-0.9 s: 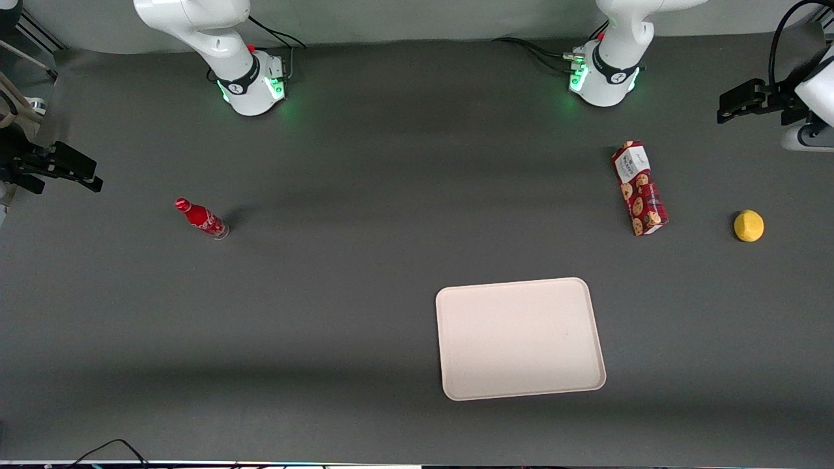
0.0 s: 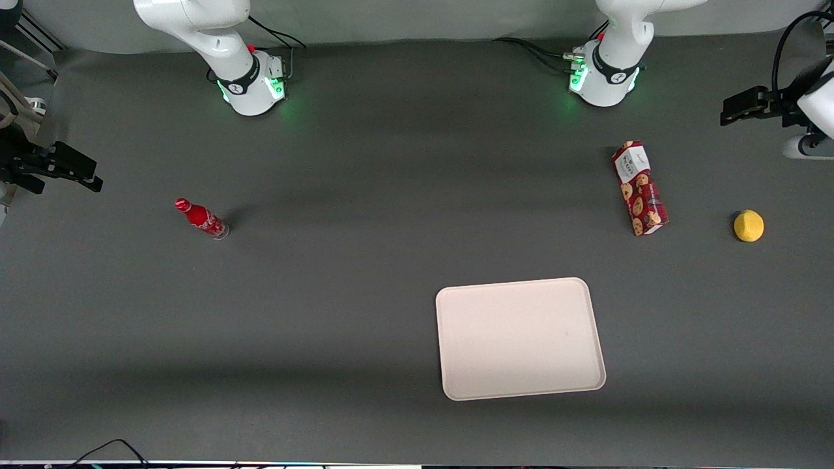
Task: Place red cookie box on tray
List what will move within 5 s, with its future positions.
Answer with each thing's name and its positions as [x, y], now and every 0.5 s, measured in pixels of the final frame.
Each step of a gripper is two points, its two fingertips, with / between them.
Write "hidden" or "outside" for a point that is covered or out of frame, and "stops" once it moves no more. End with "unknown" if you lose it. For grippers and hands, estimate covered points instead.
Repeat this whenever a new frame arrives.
red cookie box: [640, 188] [640, 188] [640, 188] [642, 188] [662, 195] [704, 219] [664, 271] [599, 318] [588, 322] stops
gripper: [723, 121]/[781, 122] [683, 169]/[729, 171] [636, 177]/[673, 180] [633, 180]/[651, 182] [653, 187]/[656, 187] [703, 209]/[706, 209] [653, 263]/[657, 263] [596, 311]/[599, 310] [584, 317]/[593, 317] [594, 313]/[633, 311] [670, 246]/[720, 244]

